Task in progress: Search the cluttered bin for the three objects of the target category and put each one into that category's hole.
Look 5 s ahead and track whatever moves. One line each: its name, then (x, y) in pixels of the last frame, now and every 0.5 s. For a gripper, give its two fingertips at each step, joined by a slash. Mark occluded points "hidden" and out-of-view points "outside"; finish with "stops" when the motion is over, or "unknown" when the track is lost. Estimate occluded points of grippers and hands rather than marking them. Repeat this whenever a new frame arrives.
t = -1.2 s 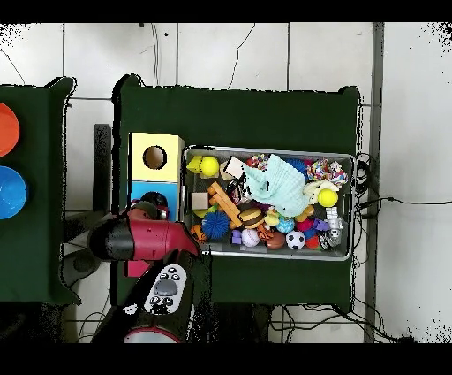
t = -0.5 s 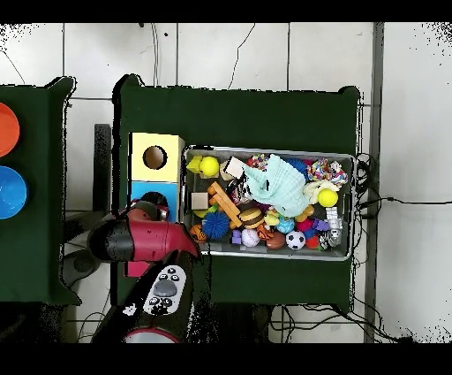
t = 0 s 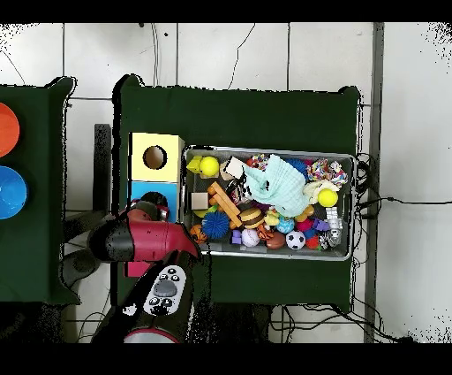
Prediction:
gripper: (160, 201)/(160, 201) (161, 201)/(161, 201) (160, 212)/(160, 212) (156, 214)/(156, 214) (153, 213)/(157, 214) (153, 208)/(168, 212) (155, 202)/(170, 207) (162, 191)/(177, 195) (193, 200)/(207, 207) (197, 218)/(211, 225) (195, 211)/(210, 216)

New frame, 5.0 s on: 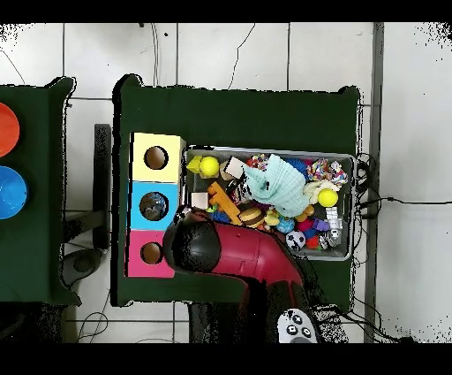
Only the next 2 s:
gripper: (195, 211)/(210, 216) (214, 200)/(229, 205) (258, 183)/(271, 189) (268, 181)/(281, 186) (266, 183)/(279, 187)

